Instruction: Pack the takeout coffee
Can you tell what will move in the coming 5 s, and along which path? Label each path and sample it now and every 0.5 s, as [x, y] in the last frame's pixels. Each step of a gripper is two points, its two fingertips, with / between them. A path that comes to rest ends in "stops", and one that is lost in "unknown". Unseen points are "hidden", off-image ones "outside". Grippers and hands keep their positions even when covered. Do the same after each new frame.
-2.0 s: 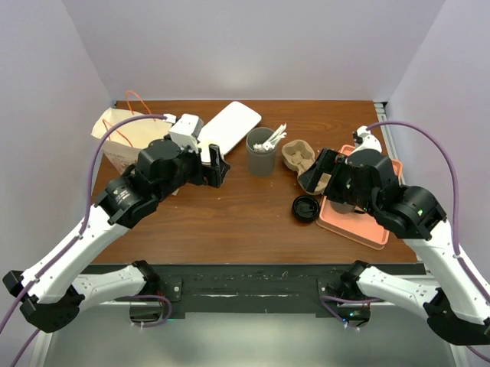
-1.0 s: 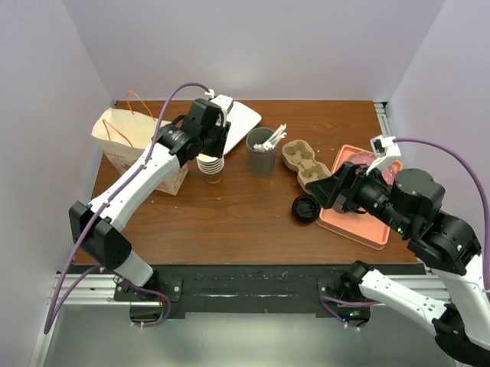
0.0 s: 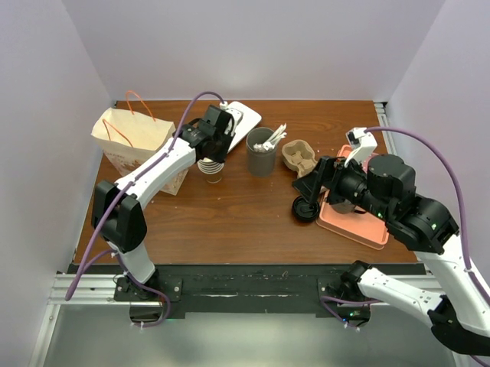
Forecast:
stack of paper cups: [211, 164] [211, 164] [209, 163] [206, 160] [207, 167] [205, 170] [205, 190] [207, 192] [209, 189] [213, 194] [213, 194]
single paper cup: [210, 157] [209, 157] [208, 156] [204, 152] hidden hidden [201, 183] [206, 179] [207, 159] [211, 155] [254, 189]
robot's left gripper: [217, 155]/[221, 157] [219, 156]/[219, 156] [216, 154]/[216, 154] [216, 150]/[216, 150] [213, 154]/[213, 154] [215, 161]/[215, 161] [209, 177]/[209, 177] [210, 179]/[210, 179] [209, 154]/[209, 154] [213, 152]/[213, 152] [259, 182]/[259, 182]
robot's right gripper: [293, 181]/[316, 178] [291, 179]/[314, 175] [287, 176]/[311, 173] [284, 174]/[308, 172] [282, 175]/[306, 172] [280, 175]/[303, 173] [252, 171]/[267, 178] [228, 172]/[239, 181] [227, 170]/[239, 178] [251, 172]/[265, 179] [315, 170]/[329, 179]

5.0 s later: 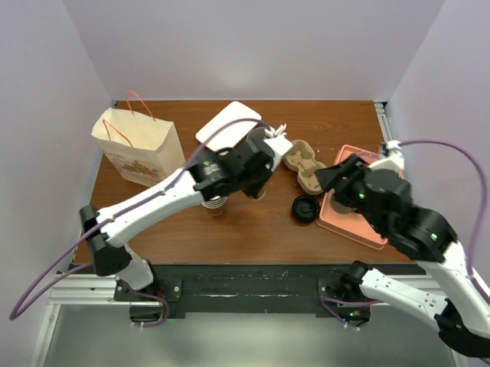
stack of paper cups: [213, 194] [213, 194] [213, 194] [213, 194] [213, 194] [205, 179] [205, 167] [214, 167] stops
single paper cup: [255, 187] [242, 213] [238, 224] stops
robot's left gripper: [259, 182]/[259, 182] [249, 220]/[249, 220] [251, 197]/[261, 204] [217, 180]/[229, 186] [219, 188]/[226, 193] [217, 179]/[218, 180] [218, 166]/[220, 168] [219, 163]/[225, 168] [216, 130]/[242, 141] [204, 185]/[228, 191] [200, 200]/[224, 205]
robot's right gripper: [315, 170]/[330, 179] [332, 174]/[347, 184] [323, 170]/[340, 180] [318, 172]/[335, 181] [322, 172]/[339, 181] [323, 172]/[341, 182] [321, 173]/[339, 182] [311, 168]/[331, 176] [307, 173]/[327, 180] [299, 214]/[313, 215] [290, 213]/[300, 212]

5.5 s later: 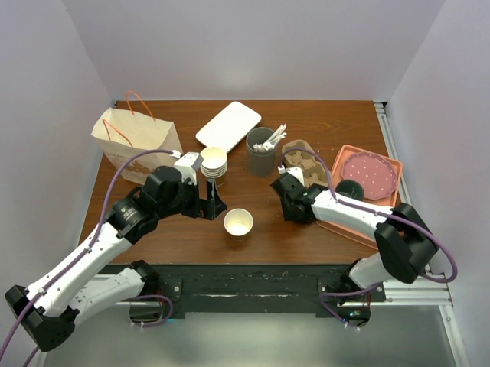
black coffee lid: [305, 208] [305, 208] [305, 208] [303, 211] [301, 211] [299, 212] [299, 212] [289, 200] [277, 208] [267, 215] [261, 217]
robot's left gripper: [202, 201]/[225, 206] [204, 199]/[227, 205] [206, 199]/[228, 205] [206, 198]/[228, 205] [206, 198]/[228, 205] [206, 198]/[228, 204] [214, 196]/[234, 203] [226, 182]/[244, 192] [232, 172]/[239, 200] [253, 191]/[250, 220] [258, 204]/[254, 222]
robot's right gripper: [290, 215]/[299, 213] [293, 212]/[296, 211] [292, 210]/[296, 209] [289, 212]/[292, 212] [290, 211]/[291, 211] [287, 210]/[289, 210] [288, 208]/[290, 208] [281, 202]/[282, 202] [265, 211]/[266, 211] [263, 220]/[264, 220] [255, 221]/[255, 221]

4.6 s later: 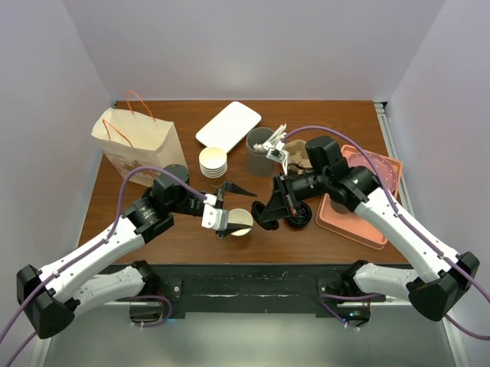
black coffee lid: [265, 216] [260, 217] [261, 215] [257, 188] [252, 173] [252, 176] [252, 184] [249, 200] [240, 216] [238, 219] [238, 221]
robot's left gripper: [256, 196]/[252, 224] [258, 208]/[255, 221] [256, 210]/[255, 217] [251, 185]/[253, 190] [247, 171]/[249, 173] [246, 177]/[248, 178] [237, 183]/[245, 187] [212, 192]/[228, 195] [212, 220]/[226, 222] stops
robot's right gripper: [260, 220]/[260, 219] [254, 221]/[254, 220] [249, 205]/[255, 198] [274, 174]/[285, 169] [264, 176]/[275, 174] [263, 179]/[267, 178] [264, 184]/[268, 184] [258, 202]/[263, 204] [247, 215]/[253, 217] [244, 221]/[250, 223] [244, 221]/[250, 223]

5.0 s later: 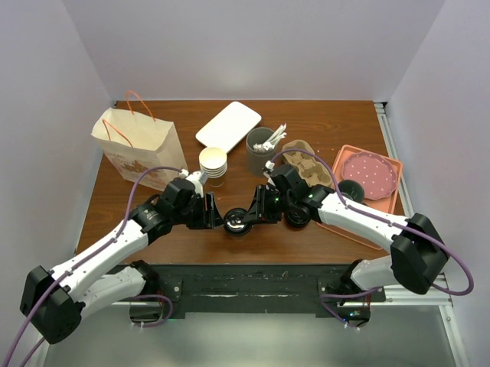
robot's left gripper: [211, 222]/[223, 222] [212, 223]/[223, 223] [211, 224]/[223, 225] [211, 216]/[224, 217] [213, 214]/[225, 216] [212, 215]/[225, 217] [212, 220]/[224, 222] [213, 219]/[225, 221] [211, 218]/[223, 220] [211, 216]/[224, 218] [219, 209]/[231, 211]
robot's right gripper: [244, 221]/[250, 223] [246, 222]/[255, 224] [246, 220]/[256, 222] [245, 218]/[252, 219] [243, 216]/[250, 217] [240, 211]/[252, 213] [243, 217]/[255, 217] [245, 219]/[255, 219] [244, 216]/[251, 216] stops

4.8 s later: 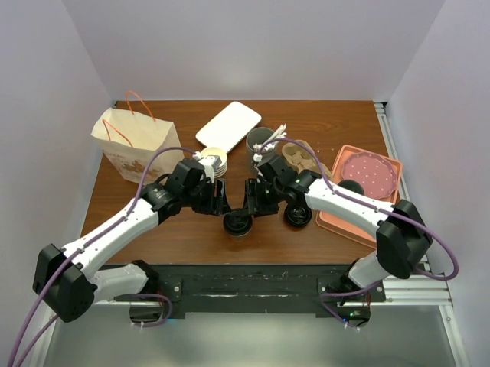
single paper cup: [238, 224] [238, 224] [238, 224] [238, 224] [238, 224] [238, 224] [238, 224] [238, 224] [240, 223] [241, 223] [259, 229]
black coffee lid: [237, 222] [238, 222] [238, 222] [238, 222] [238, 222] [238, 222] [238, 222] [238, 222] [240, 222] [241, 222] [259, 227]
robot's left gripper: [216, 207]/[229, 210] [220, 216]/[231, 218] [223, 217]/[233, 219] [223, 218]/[233, 219] [224, 218]/[234, 220] [223, 218]/[234, 219] [223, 218]/[233, 219] [219, 215]/[232, 216] [217, 204]/[233, 206] [210, 202]/[227, 204] [206, 199]/[223, 201]
robot's right gripper: [242, 216]/[254, 216] [241, 217]/[253, 218] [244, 223]/[253, 224] [246, 225]/[253, 226] [247, 225]/[252, 226] [247, 222]/[259, 223] [246, 223]/[255, 224] [246, 221]/[254, 221] [246, 221]/[256, 222] [246, 220]/[252, 221] [263, 218]/[269, 218]

